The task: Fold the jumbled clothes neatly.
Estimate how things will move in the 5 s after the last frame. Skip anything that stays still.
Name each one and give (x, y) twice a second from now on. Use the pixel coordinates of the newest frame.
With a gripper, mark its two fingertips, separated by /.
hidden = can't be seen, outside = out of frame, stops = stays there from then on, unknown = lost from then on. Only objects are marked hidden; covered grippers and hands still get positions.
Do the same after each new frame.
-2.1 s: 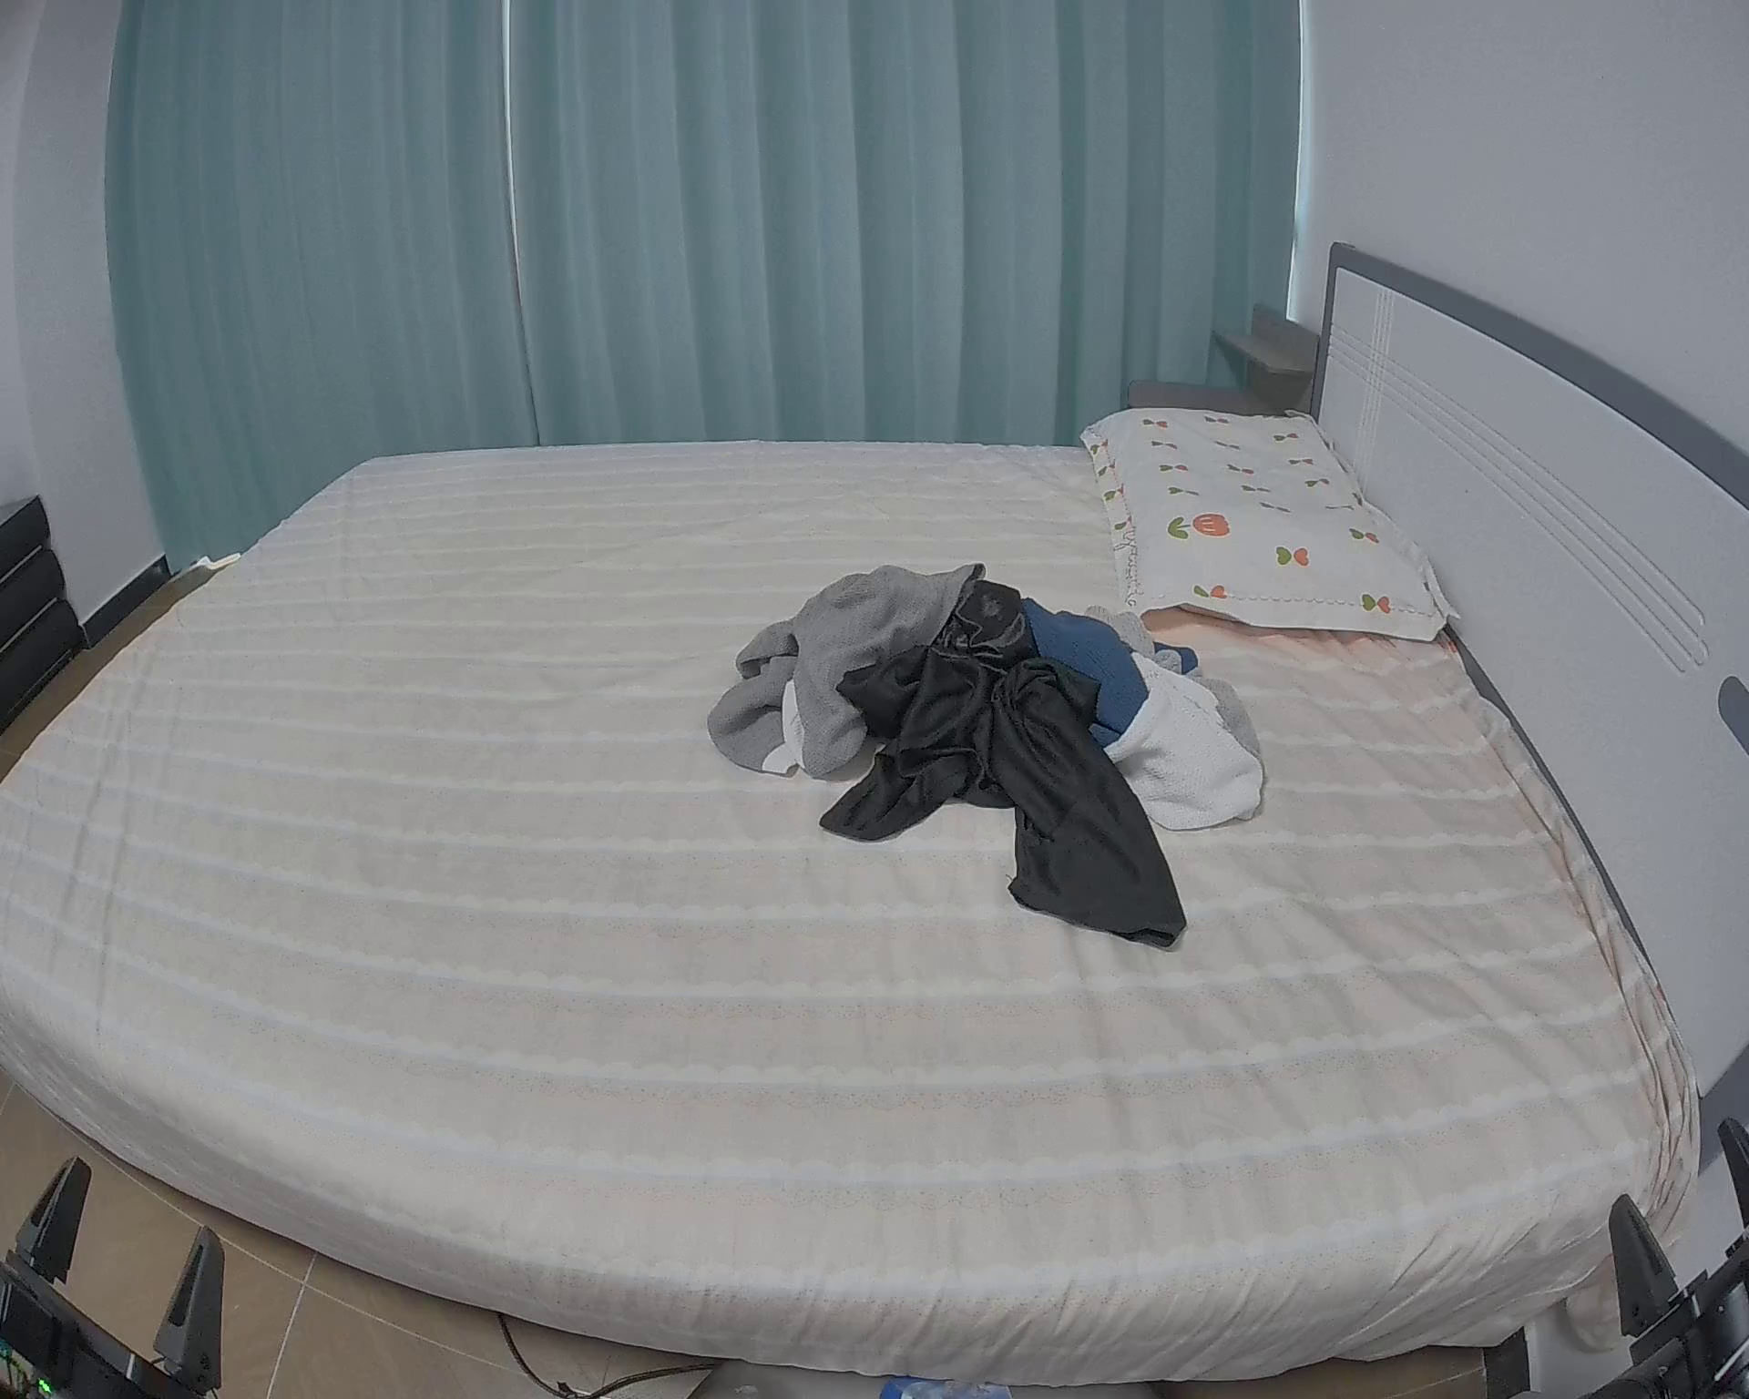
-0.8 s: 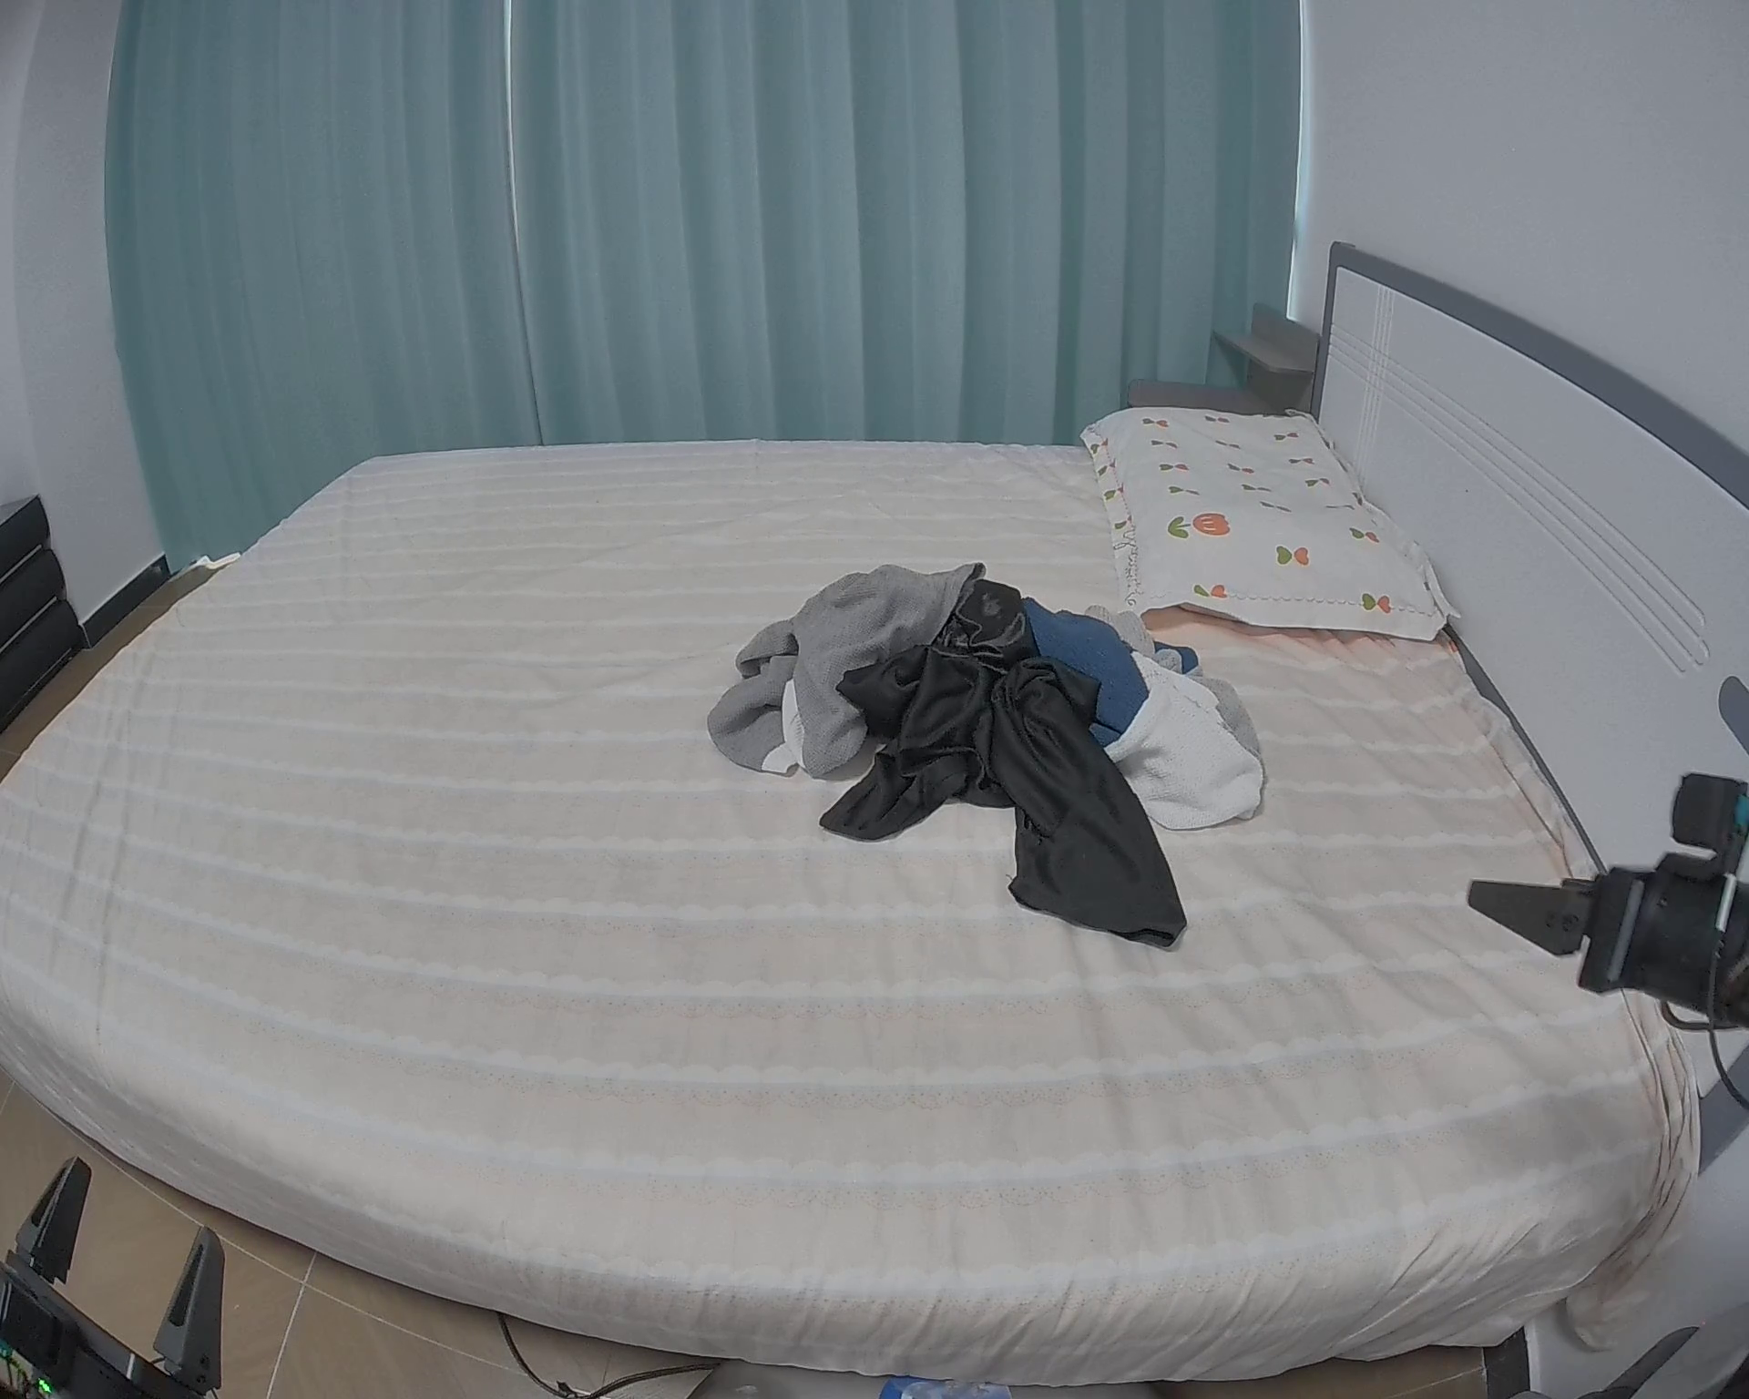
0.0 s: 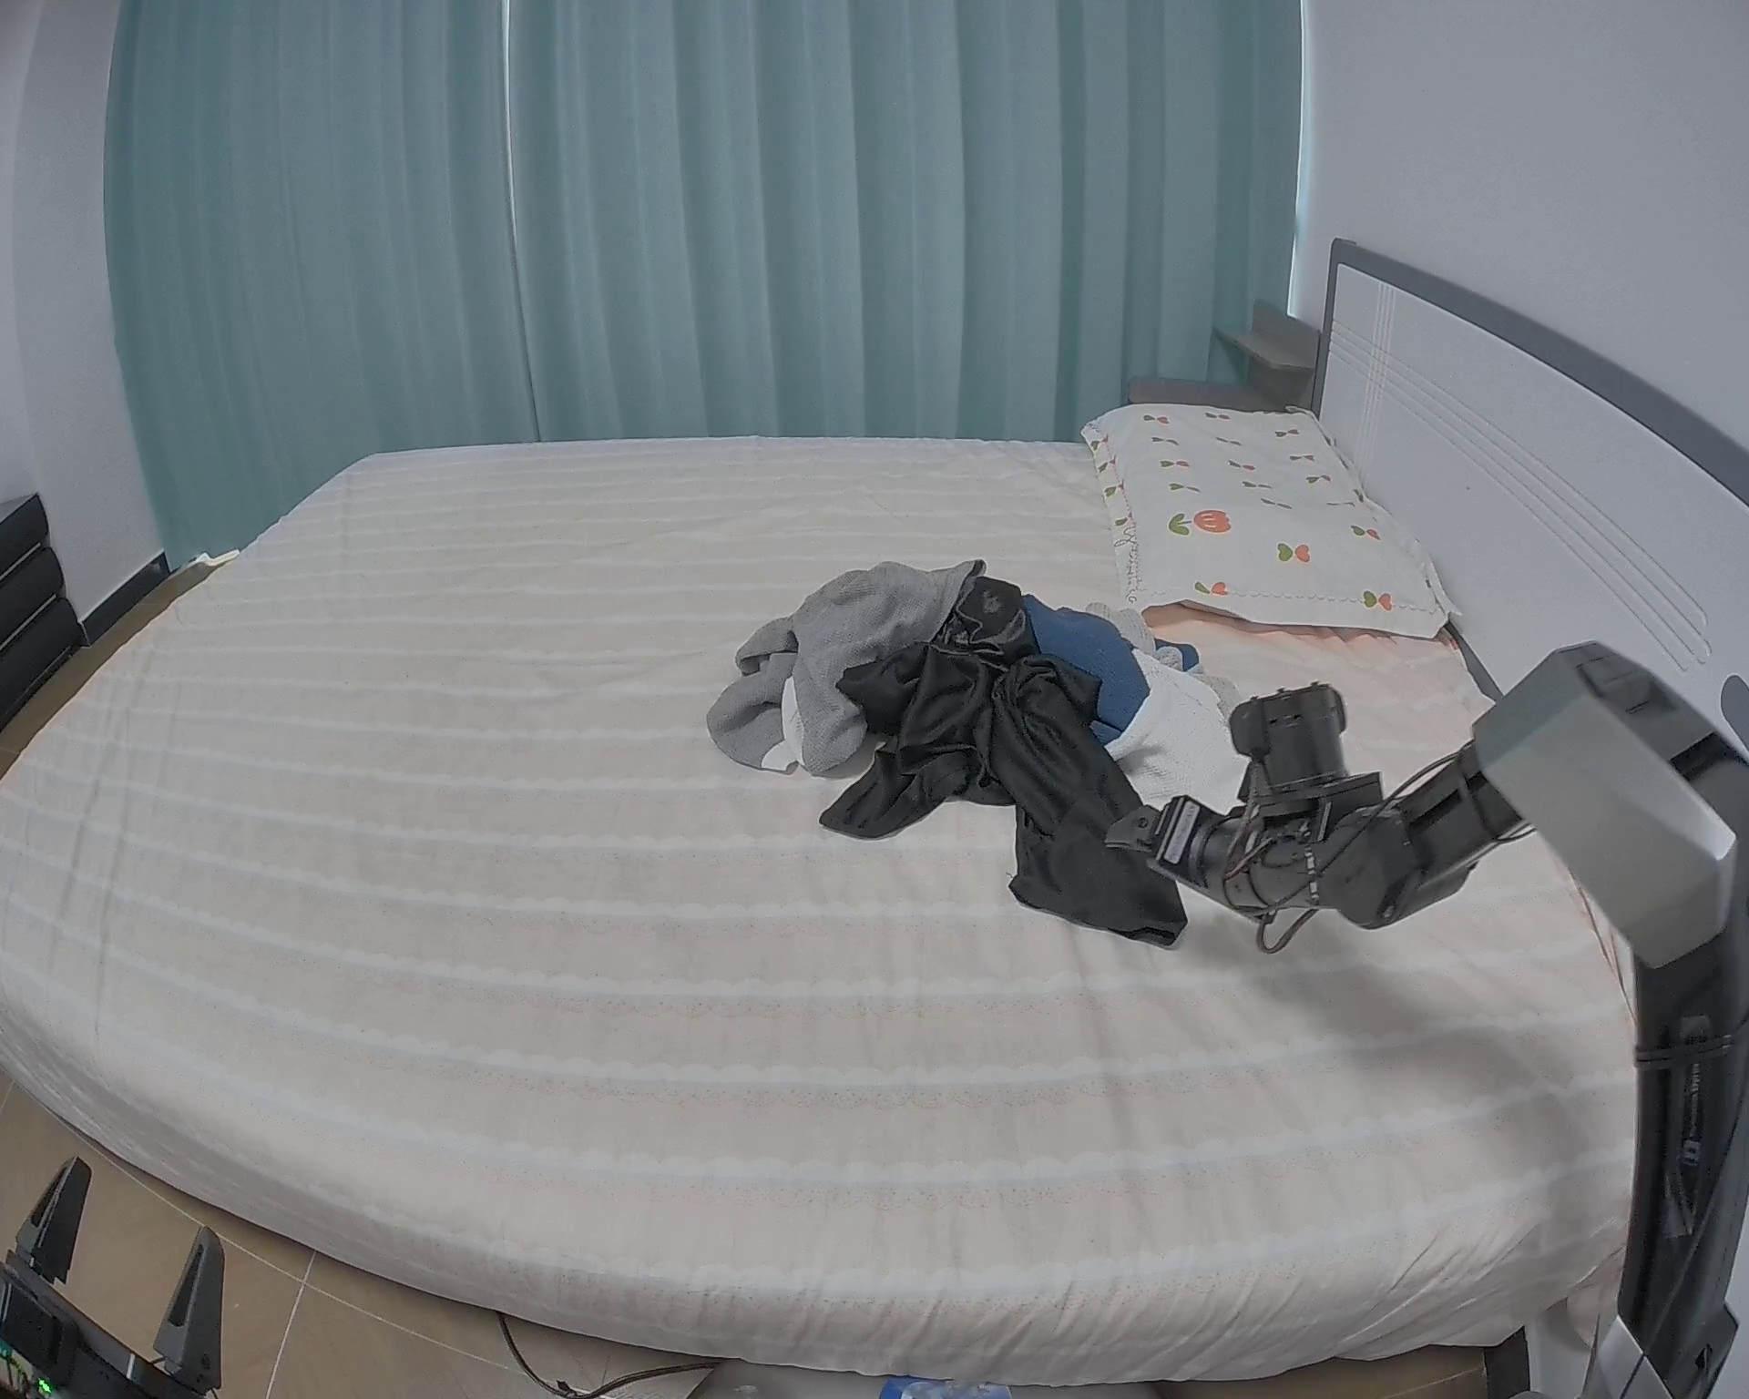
black T-shirt: (1014, 773) (1014, 771) (1009, 767) (1004, 763) (1052, 762) (1129, 787) (1129, 773) (1126, 768) (1123, 754) (1119, 754) (1128, 777)
robot's left gripper: (87, 1165)/(210, 1233) (87, 1165)/(210, 1233) (87, 1165)/(210, 1233) (87, 1165)/(210, 1233) (84, 1160)/(212, 1235) outside/(90, 1059) (259, 908)/(381, 958) (591, 945)/(731, 963) (814, 964)/(942, 973) (848, 927)/(967, 927) (897, 914)/(903, 912)
robot's right gripper: (1107, 831)/(1199, 884) (1069, 869)/(1154, 917) (1113, 891)/(1119, 895) (1133, 838)/(1139, 844) (1234, 594)/(1238, 602) (1289, 485)/(1292, 494) (1297, 453)/(1300, 463) (1298, 442)/(1300, 451) (1301, 407)/(1303, 417) (1297, 386)/(1300, 396) (1285, 421)/(1287, 430)

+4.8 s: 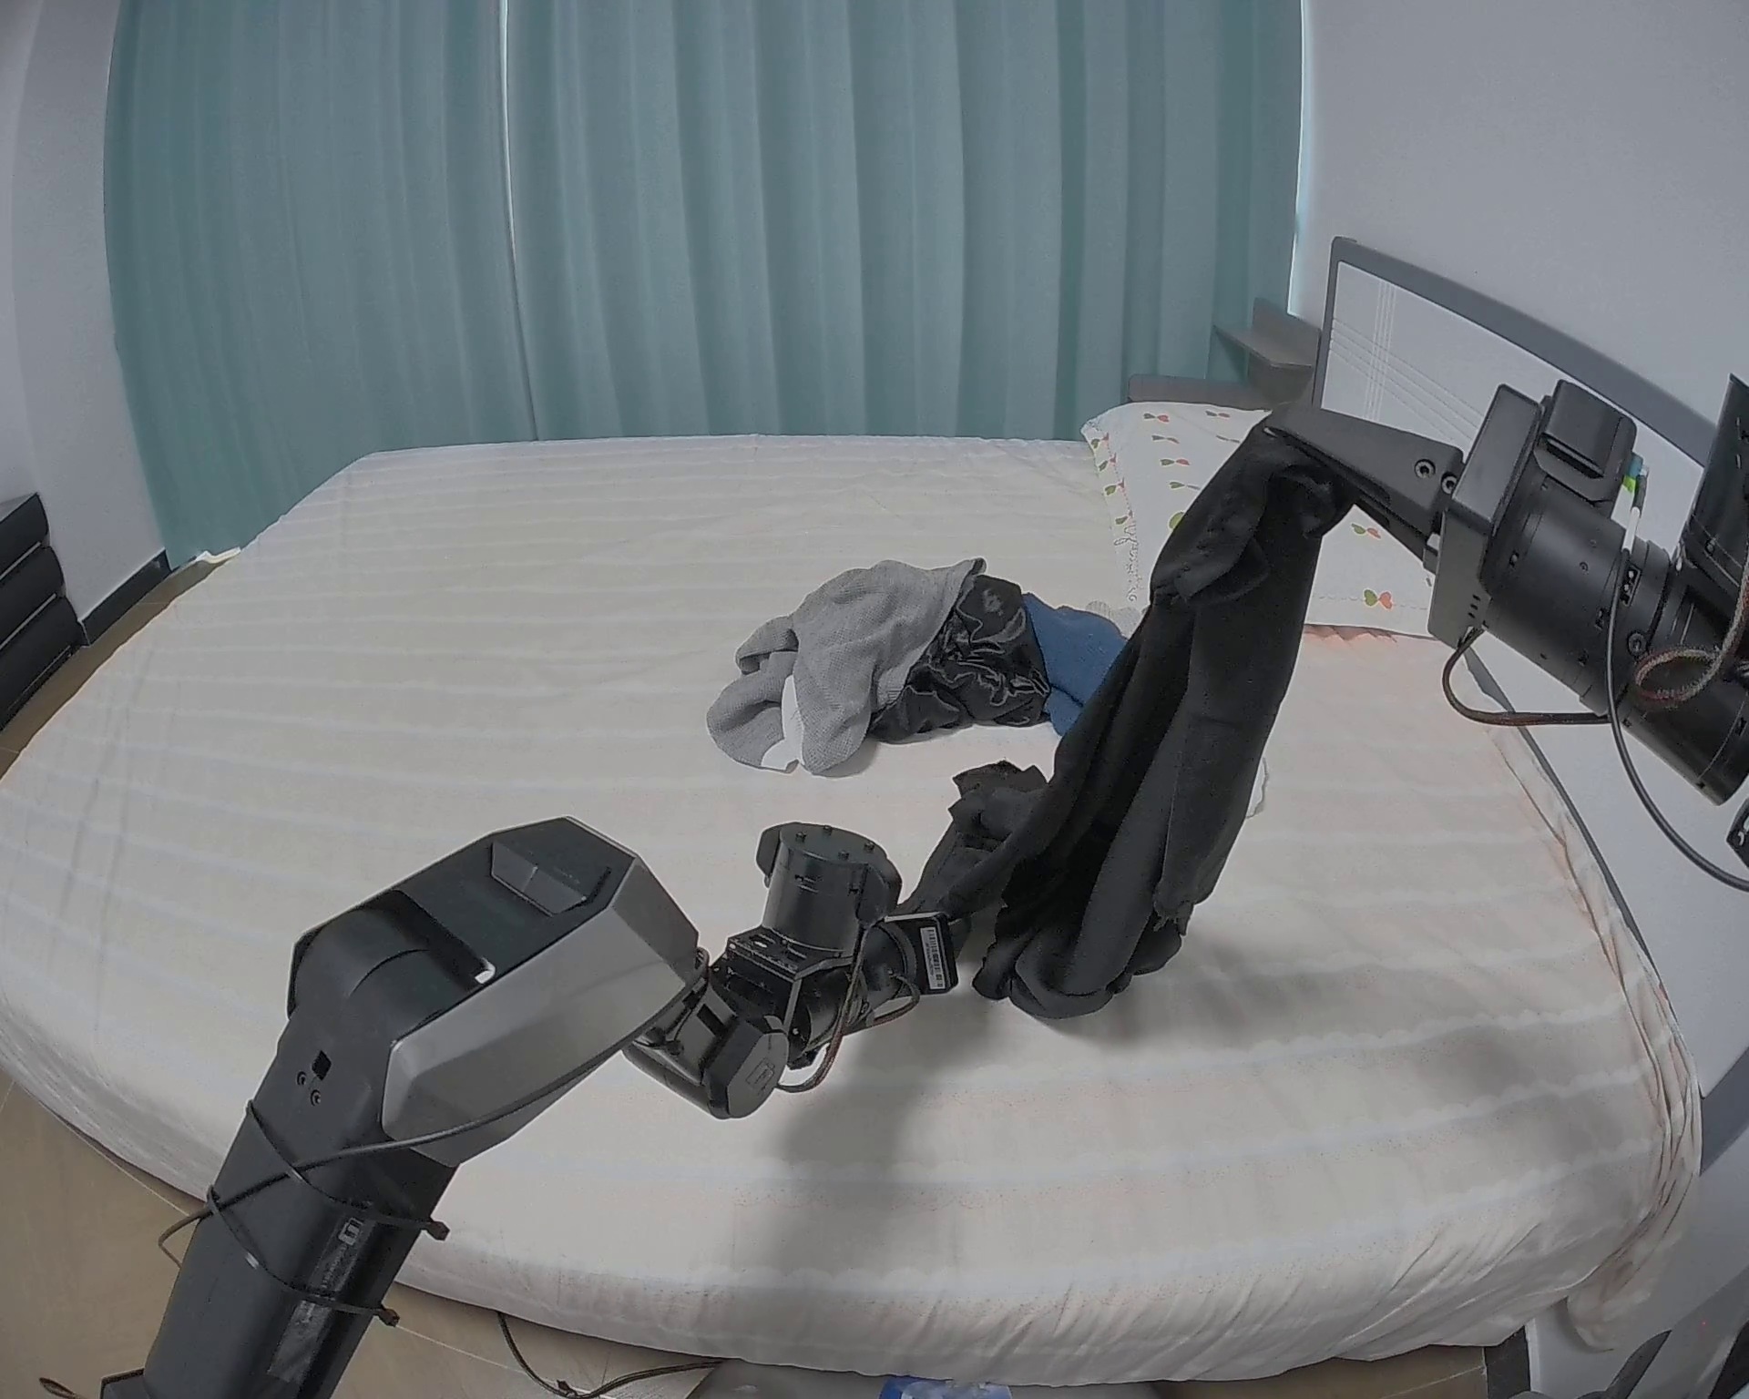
black T-shirt: (1118, 757) (1142, 806) (1062, 785) (988, 810) (968, 934) (939, 960) (934, 940) (961, 922) (1001, 906) stops
robot's left gripper: (895, 931)/(945, 925) (859, 870)/(866, 868) (740, 699)/(747, 693) (641, 684)/(648, 677) (699, 862)/(704, 856) (699, 941)/(704, 935) (692, 924)/(697, 918) (666, 893)/(671, 886) (630, 855)/(635, 848) (610, 832)/(615, 825) (606, 826)/(610, 819)
robot's right gripper: (1290, 400)/(1292, 410) (1271, 492)/(1275, 501) (1217, 489)/(1222, 496) (1238, 510)/(1242, 518) (1175, 705)/(1179, 714) (1163, 770)/(1167, 778) (1170, 779)/(1175, 786) (1169, 746)/(1174, 753) (1192, 703)/(1197, 711) (1201, 692)/(1206, 700) (1204, 683)/(1209, 691)

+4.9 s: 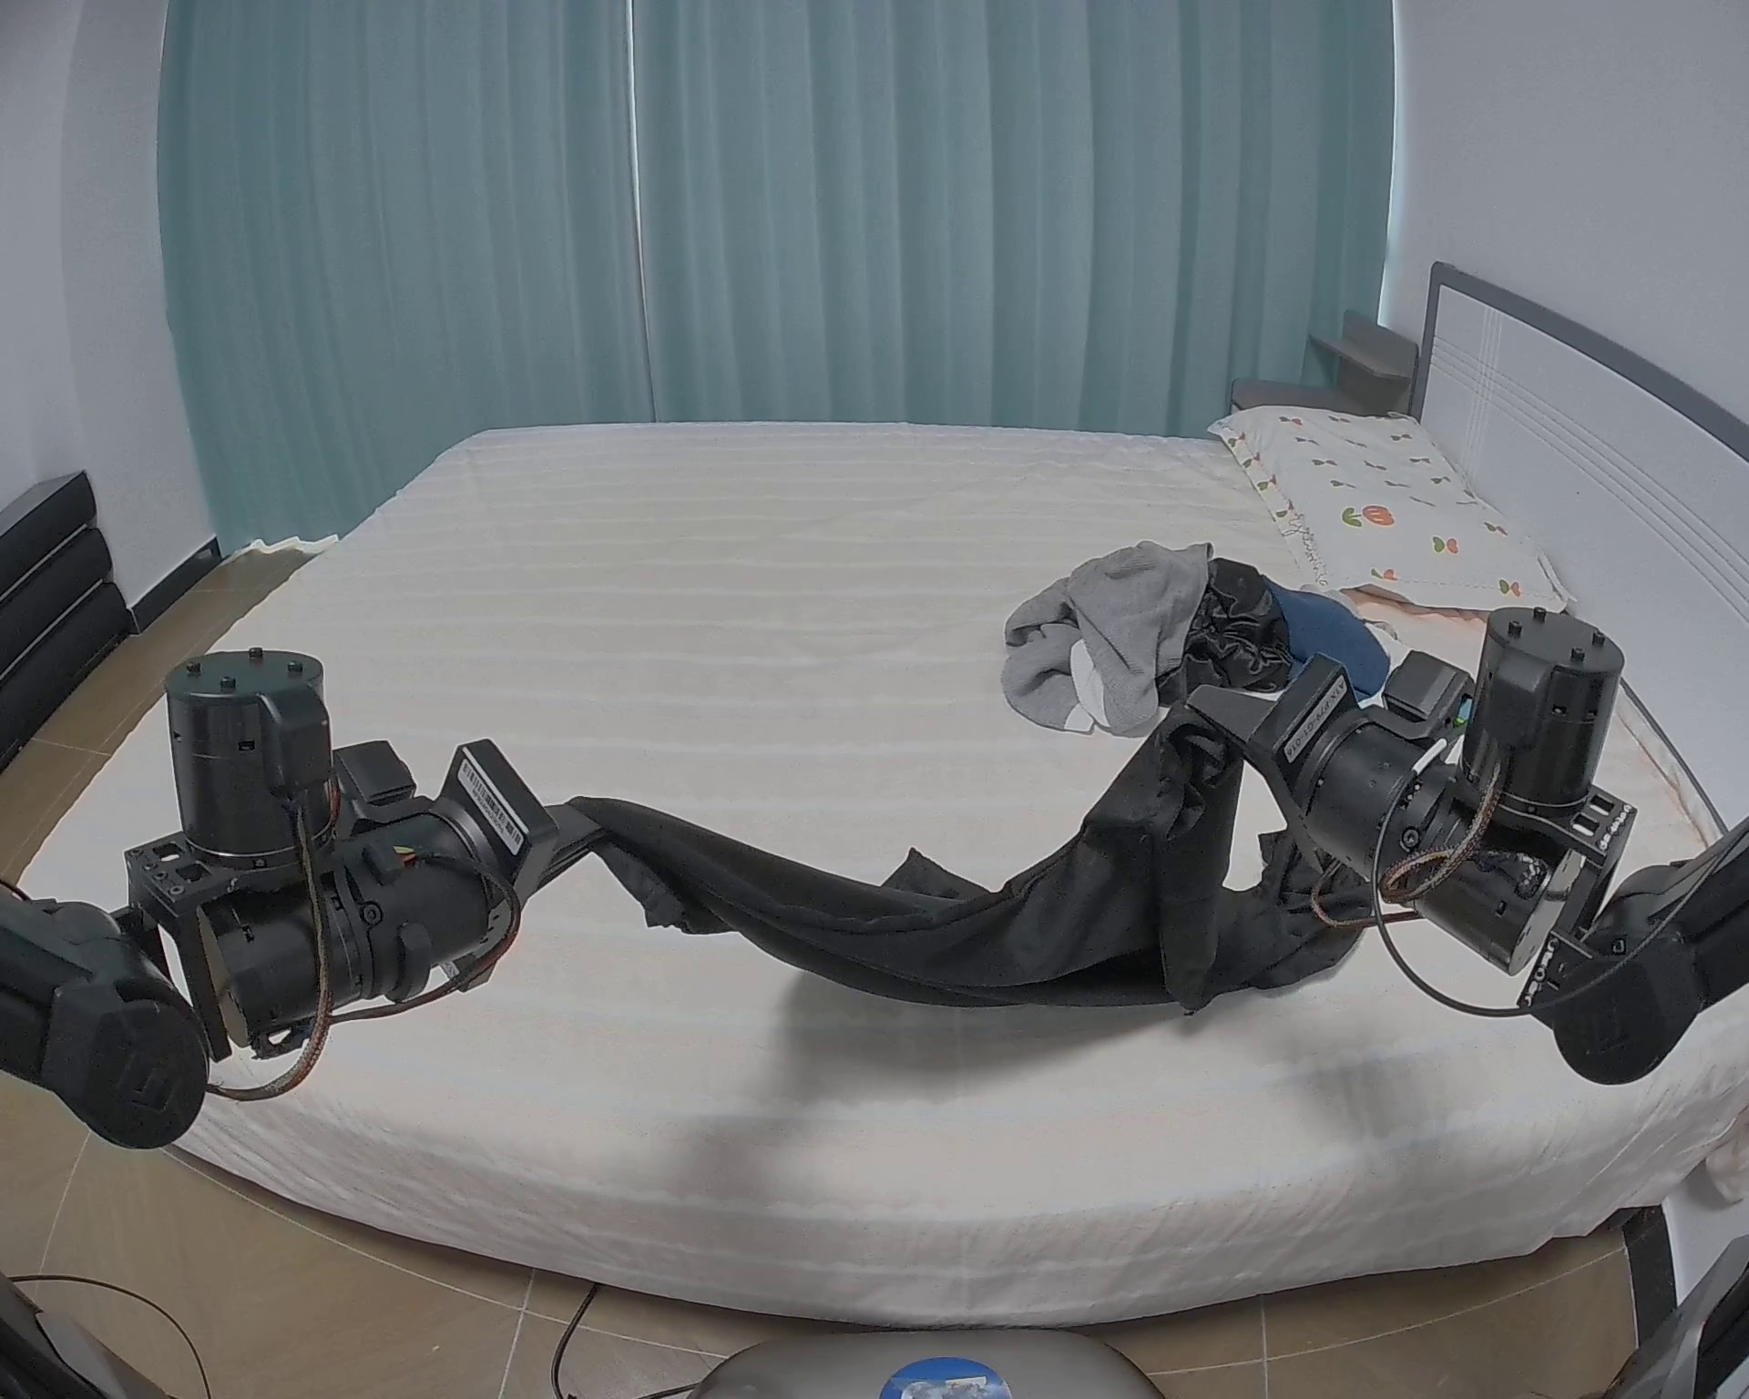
black T-shirt: (1008, 902) (1014, 913) (1018, 905) (1021, 898) (1025, 891) (1028, 851) (1031, 811) (1040, 816) (1045, 910) (1030, 1013) (1017, 1055)
robot's left gripper: (606, 826)/(610, 819) (606, 827)/(610, 820) (605, 831)/(609, 824) (598, 828)/(602, 821) (558, 836)/(563, 829) (475, 519)/(480, 508) (583, 452)/(588, 443) (652, 538)/(658, 531) (708, 660)/(714, 654) (718, 783)/(763, 734) (654, 906)/(732, 822)
robot's right gripper: (1205, 684)/(1209, 692) (1209, 673)/(1213, 681) (1211, 677)/(1215, 685) (1258, 670)/(1263, 678) (1371, 626)/(1374, 635) (1622, 202)/(1623, 215) (1468, 177)/(1472, 187) (1370, 282)/(1374, 291) (1282, 410)/(1288, 417) (1195, 573)/(1225, 599) (1186, 741)/(1269, 793)

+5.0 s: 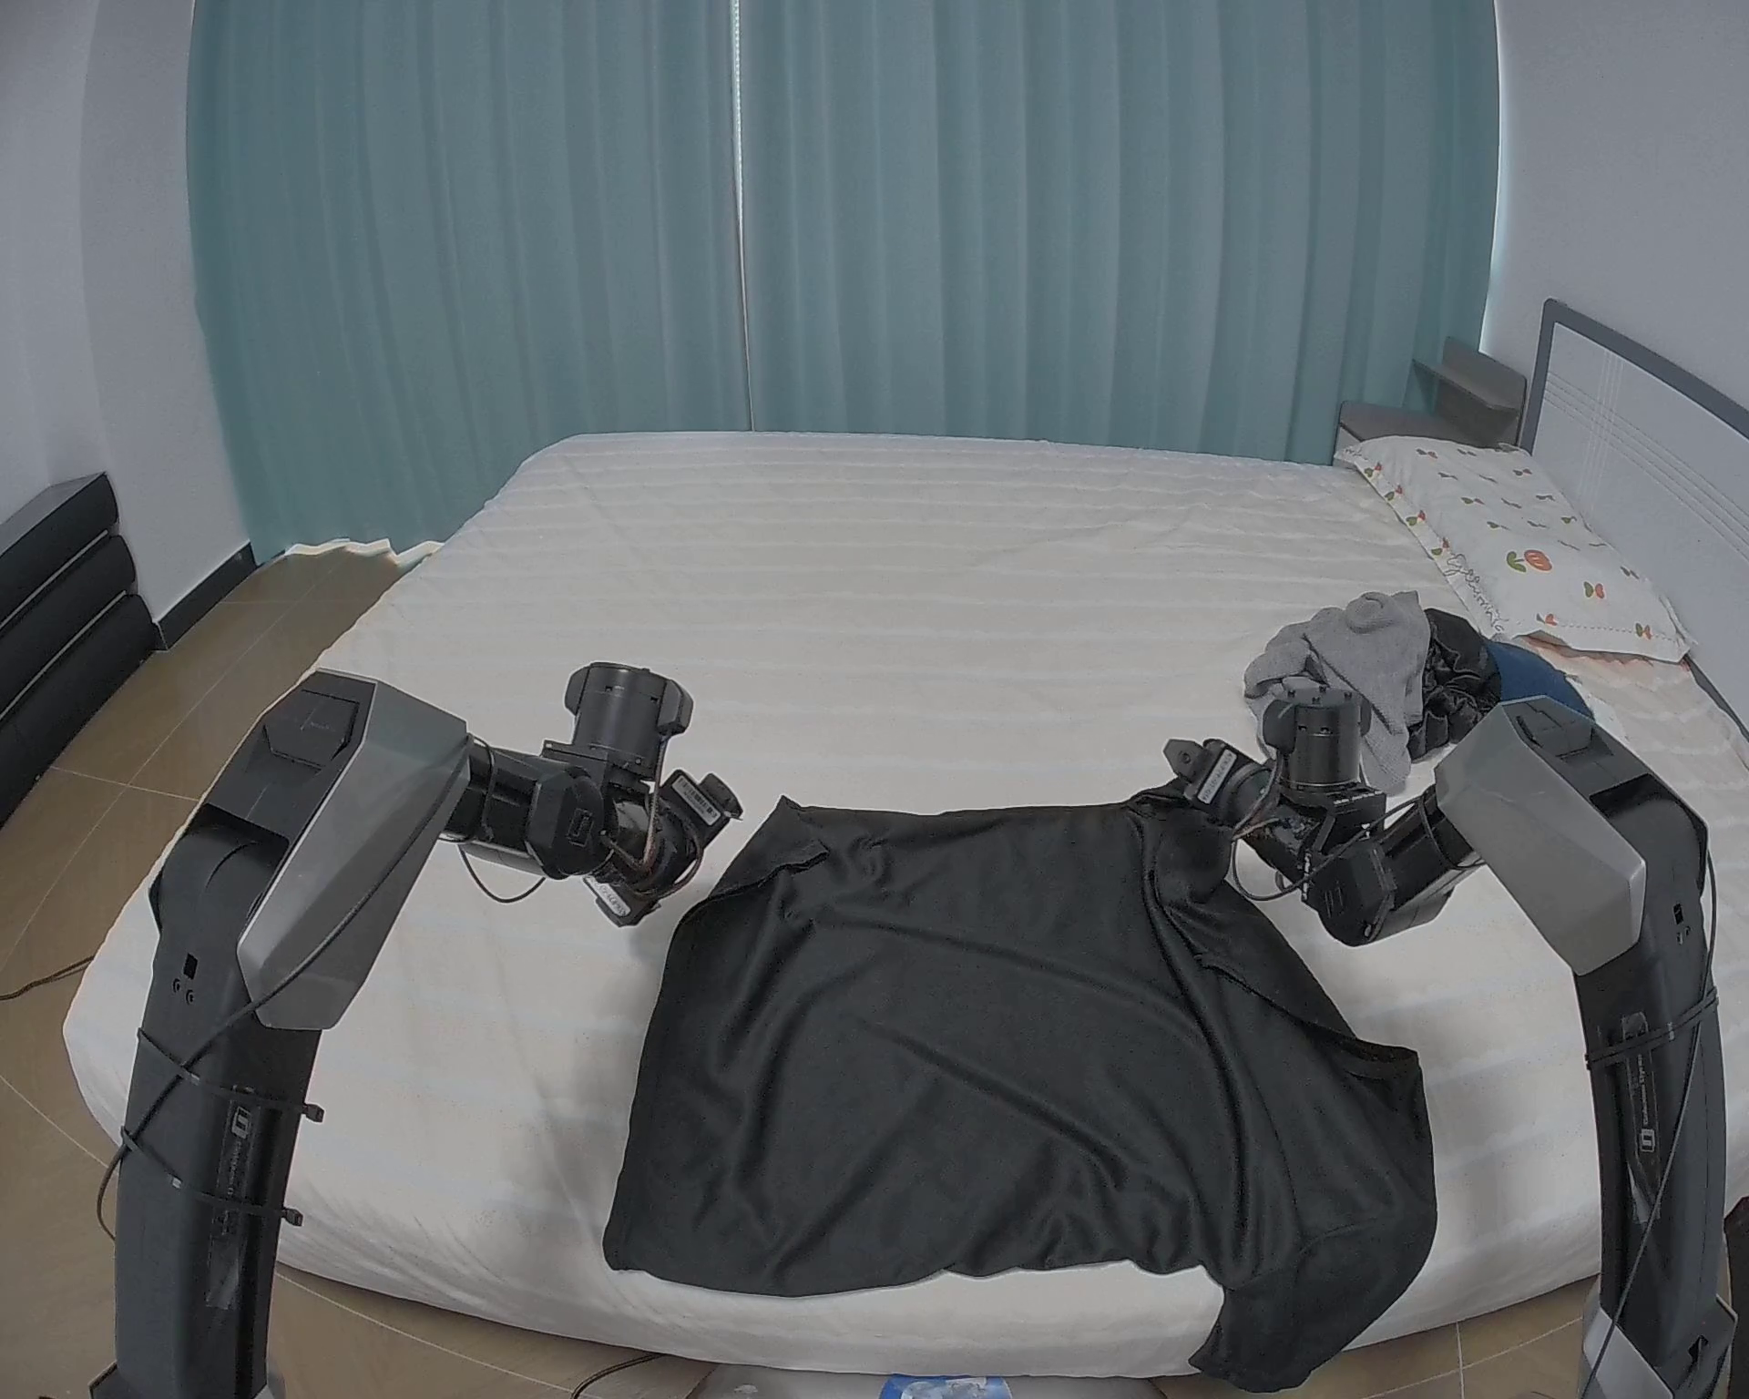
black T-shirt: (1017, 1055) (1017, 1055) (1017, 1055) (1017, 1055) (1019, 1052) (1026, 1049) (1030, 1046) (1030, 1003) (1032, 974) (1000, 970) (959, 970)
robot's left gripper: (654, 906)/(732, 822) (635, 962)/(706, 863) (637, 969)/(688, 850) (622, 991)/(670, 871) (618, 998)/(667, 879) (621, 1007)/(672, 889) (620, 1015)/(671, 897) (616, 1032)/(674, 916) (624, 1041)/(687, 925) (626, 1039)/(690, 922) (612, 1056)/(678, 940)
robot's right gripper: (1186, 741)/(1269, 793) (1235, 733)/(1309, 796) (1171, 818)/(1260, 870) (1187, 851)/(1216, 867) (1261, 808)/(1265, 811) (1329, 766)/(1335, 771) (1305, 753)/(1374, 818) (1324, 836)/(1387, 911) (1343, 862)/(1392, 943) (1350, 871)/(1399, 952) (1342, 906)/(1398, 978)

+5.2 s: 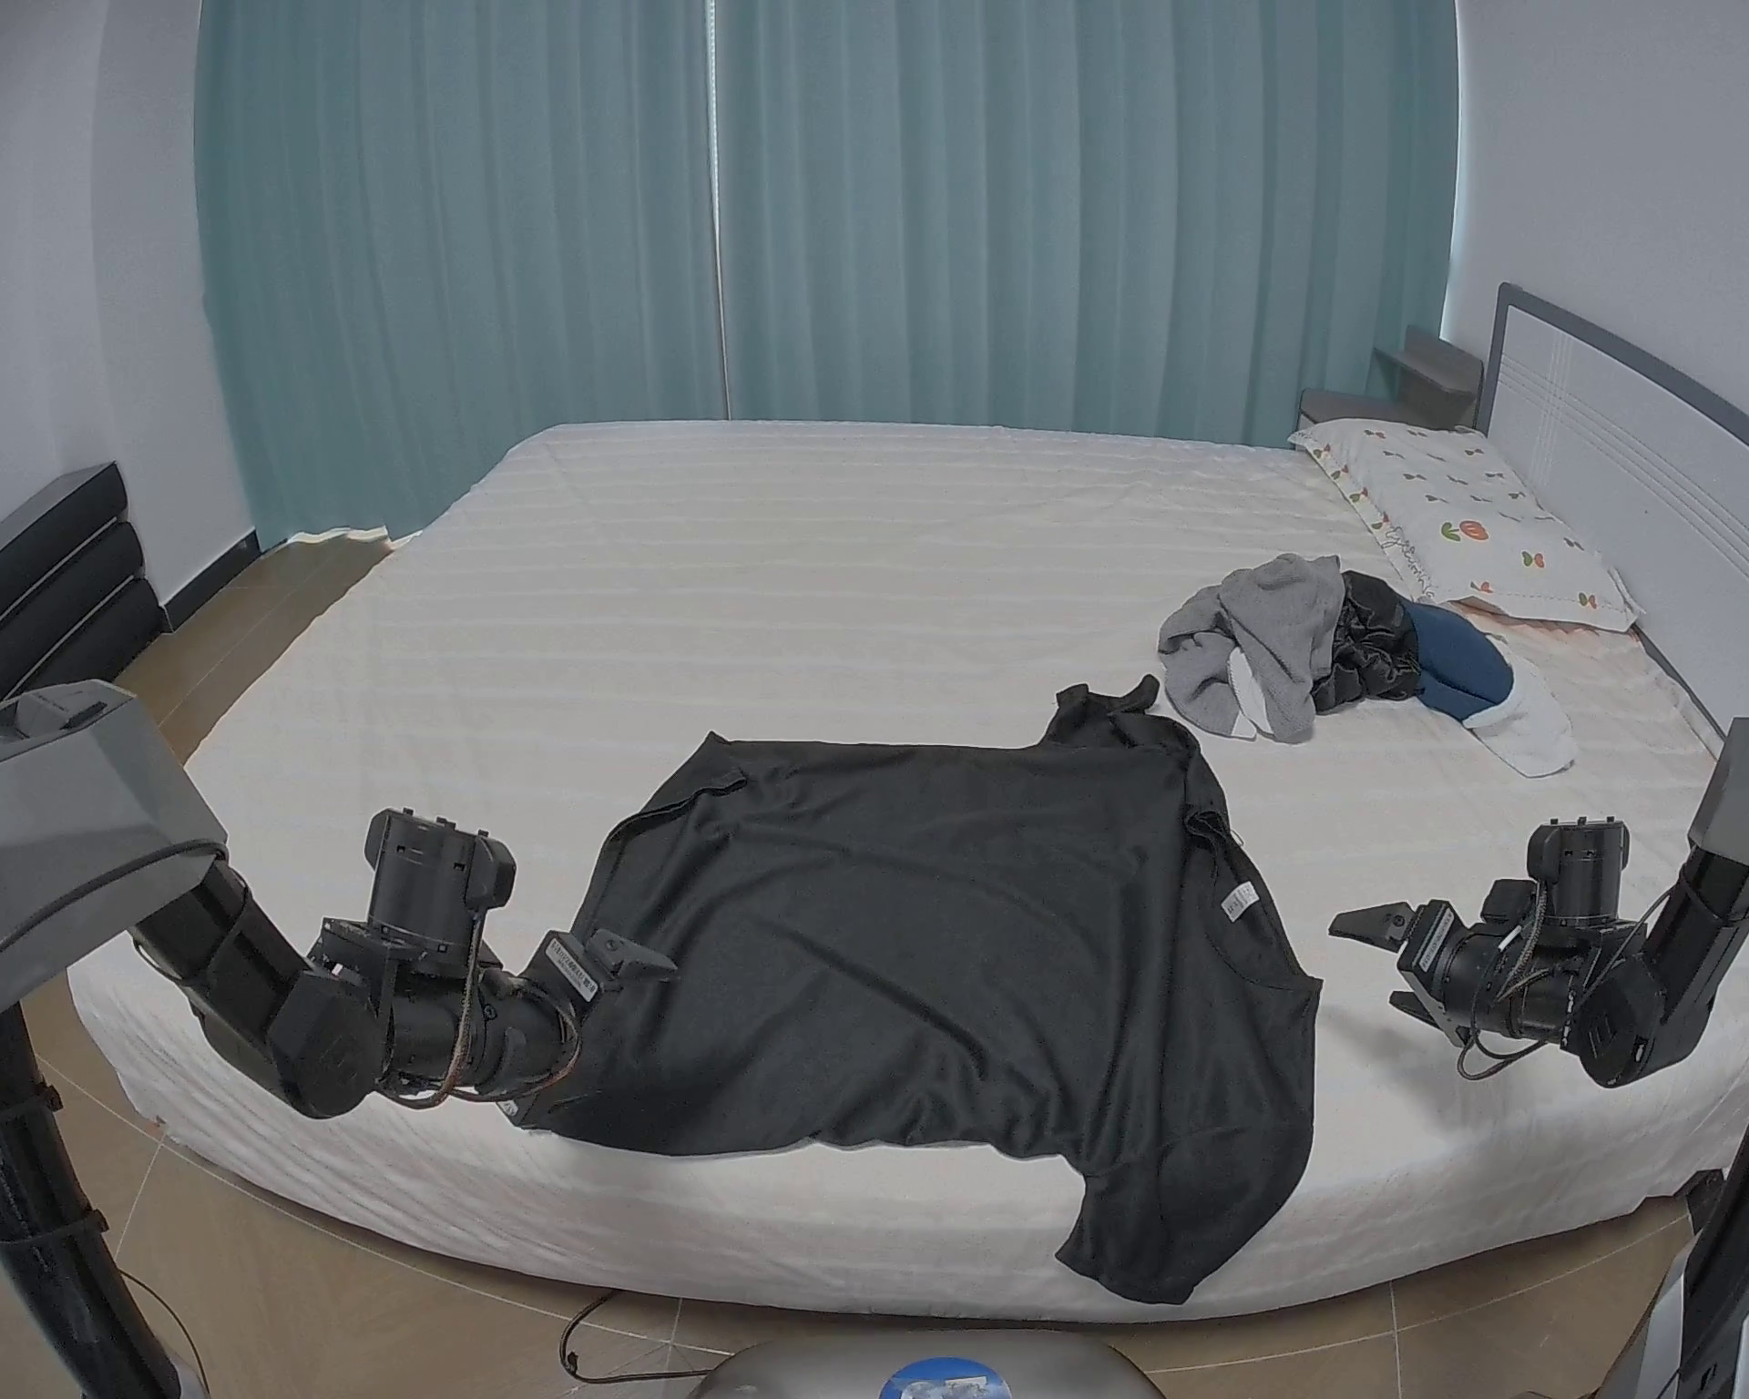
black T-shirt: (946, 956) (943, 929) (943, 929) (944, 931) (946, 932) (948, 935) (967, 953) (968, 961) (967, 962) (1004, 962) (1030, 986)
robot's left gripper: (590, 1091)/(665, 984) (539, 1108)/(626, 1021) (535, 1103)/(619, 1026) (558, 1084)/(563, 1080) (547, 1097)/(553, 1092) (542, 1107)/(547, 1103) (535, 1138)/(542, 1134) (496, 1155)/(588, 1093) (484, 1109)/(578, 1033) (474, 1095)/(564, 1015) (478, 1089)/(568, 1008)
robot's right gripper: (1337, 918)/(1395, 988) (1316, 947)/(1378, 1013) (1306, 959)/(1369, 1024) (1266, 1028)/(1339, 1076) (1235, 1053)/(1309, 1095) (1313, 1074)/(1318, 1076) (1359, 1092)/(1364, 1094) (1320, 1069)/(1400, 1092) (1337, 990)/(1416, 1032) (1339, 952)/(1411, 1005) (1335, 937)/(1405, 997)

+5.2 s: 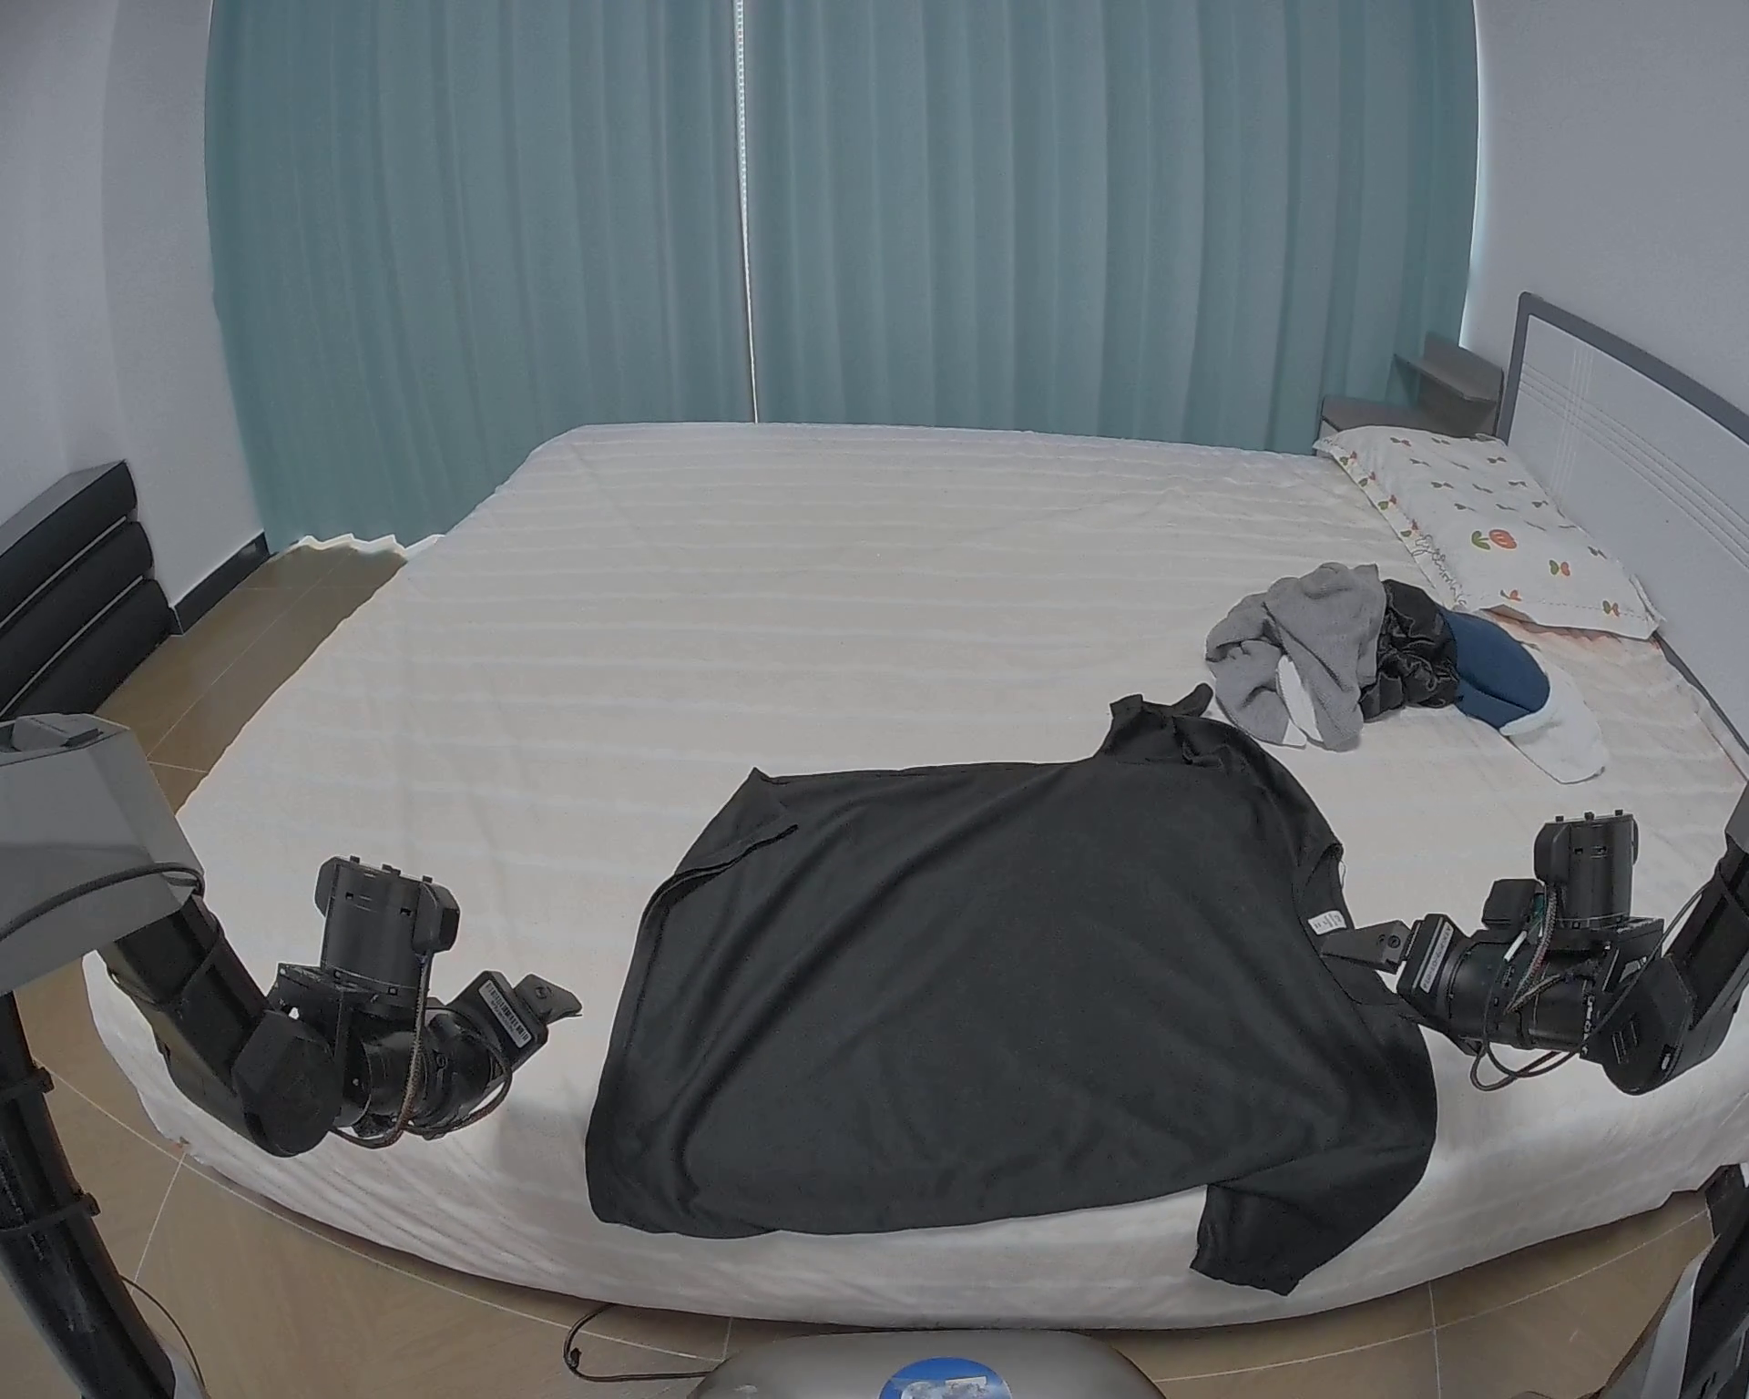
black T-shirt: (1036, 1003) (1014, 1006) (992, 1009) (979, 1015) (982, 1036) (984, 1058) stops
robot's left gripper: (481, 1089)/(571, 1008) (496, 1092)/(581, 1003) (511, 1094)/(597, 1004) (512, 1083)/(594, 989) (524, 1034)/(604, 937) (586, 936)/(663, 838) (680, 928)/(760, 841) (678, 904)/(753, 821) (566, 799)/(632, 720) (557, 838)/(625, 761) (574, 829)/(644, 748)

